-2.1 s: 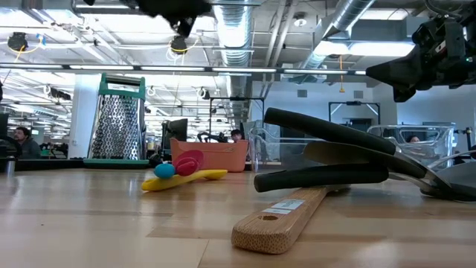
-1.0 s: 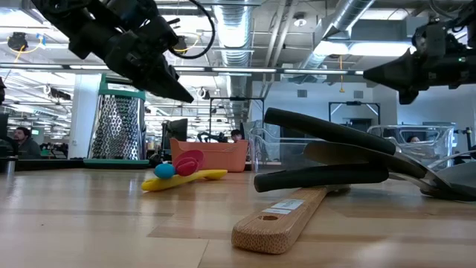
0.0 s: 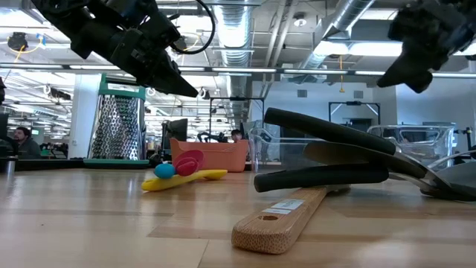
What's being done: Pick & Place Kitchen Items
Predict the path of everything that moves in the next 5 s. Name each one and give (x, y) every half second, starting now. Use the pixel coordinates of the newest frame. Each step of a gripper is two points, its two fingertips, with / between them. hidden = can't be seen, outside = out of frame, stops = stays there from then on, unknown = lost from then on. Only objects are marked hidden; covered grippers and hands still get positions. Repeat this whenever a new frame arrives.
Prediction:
grey spatula with black handle: (390, 165) (390, 165) (390, 165) (390, 165) (391, 163) (392, 160) (387, 153) (371, 141) (357, 108) (346, 85) (331, 69)
grey spatula with black handle: (381, 150) (381, 150) (381, 150) (381, 150) (382, 146) (383, 141) (387, 141) (392, 152) (373, 139) (341, 124) (341, 133)
black turner with thin metal neck: (368, 181) (368, 181) (368, 181) (368, 181) (369, 176) (371, 169) (372, 165) (369, 177) stops
wooden spatula: (290, 211) (290, 211) (290, 211) (290, 211) (290, 211) (290, 211) (297, 206) (308, 195) stops
robot's right gripper: (380, 85)/(380, 85) (427, 73)/(427, 73) outside outside outside outside outside (429, 138)/(425, 134) (392, 102)/(391, 99) (361, 84)/(362, 80) (346, 78)/(348, 74)

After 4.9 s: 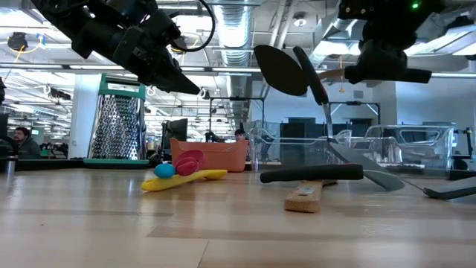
grey spatula with black handle: (332, 73) (324, 52) (351, 63) (364, 88) (375, 108) (379, 121) (378, 127) (381, 139) (383, 146) stops
grey spatula with black handle: (341, 130) (344, 146) (335, 154) stops
robot's right gripper: (350, 79)/(351, 75) (337, 60)/(340, 56) (362, 69)/(365, 66) (381, 97)/(385, 95) (381, 117)/(385, 115) (384, 124)/(388, 122) (384, 139)/(387, 137) (373, 142)/(386, 131) (338, 114)/(348, 108) (359, 104)/(360, 104) (370, 86)/(370, 86)

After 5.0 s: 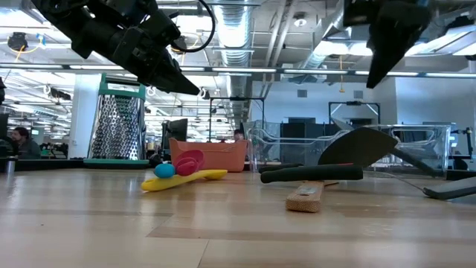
robot's right gripper: (370, 86)/(370, 86) (368, 63)/(368, 63) (365, 85)/(365, 85) (339, 112)/(339, 112) (310, 120)/(310, 120) (309, 125)/(309, 125) (309, 124)/(309, 124) (302, 121)/(302, 121) (297, 119)/(297, 119) (297, 119)/(297, 119) (300, 144)/(300, 144)

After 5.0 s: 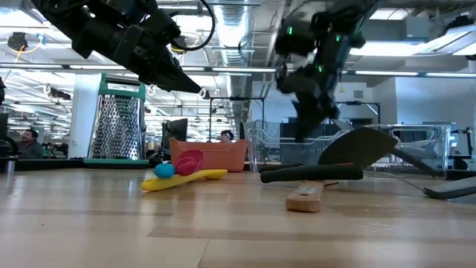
grey spatula with black handle: (335, 154) (335, 154) (335, 154) (335, 154) (333, 154) (328, 149) (322, 128) (330, 86) (366, 63) (392, 69) (404, 86)
robot's right gripper: (300, 144)/(300, 144) (303, 155)/(303, 155) (289, 154)/(296, 155) (288, 163)/(299, 164) (289, 171)/(295, 171) (289, 168)/(292, 168) (279, 136)/(281, 136) (289, 92)/(290, 91) (330, 74)/(329, 71) (384, 87)/(381, 84) (407, 105)/(402, 103)

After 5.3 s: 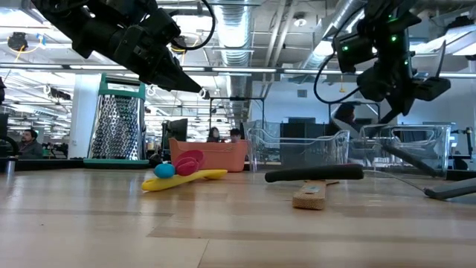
grey spatula with black handle: (411, 95) (411, 107) (407, 124) (428, 134) (439, 139) stops
robot's right gripper: (403, 113)/(398, 111) (405, 121)/(400, 120) (410, 138)/(404, 138) (395, 124)/(377, 119) (387, 105)/(384, 103) (389, 84)/(389, 84) (404, 95)/(402, 93) (404, 104)/(408, 100) (413, 105)/(426, 102) (417, 107)/(433, 103) (416, 106)/(433, 104)

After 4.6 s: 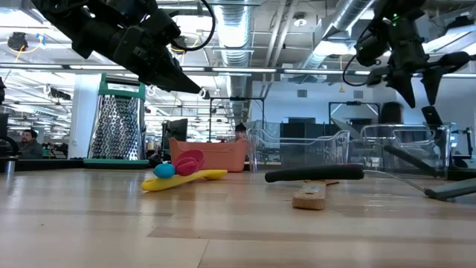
grey spatula with black handle: (383, 146) (383, 146) (382, 146) (382, 147) (384, 147) (387, 147) (387, 147) (391, 149) stops
grey spatula with black handle: (442, 141) (442, 141) (440, 141) (439, 141) (412, 114) (387, 93) (372, 108) (368, 126) (371, 134) (372, 137) (373, 139)
robot's right gripper: (415, 106)/(433, 104) (422, 109)/(439, 106) (432, 129)/(450, 126) (441, 132)/(449, 130) (433, 107)/(439, 106) (405, 79)/(411, 79) (392, 101)/(396, 99) (388, 116)/(397, 110) (385, 108)/(405, 102) (403, 72)/(405, 73) (343, 25)/(343, 25)

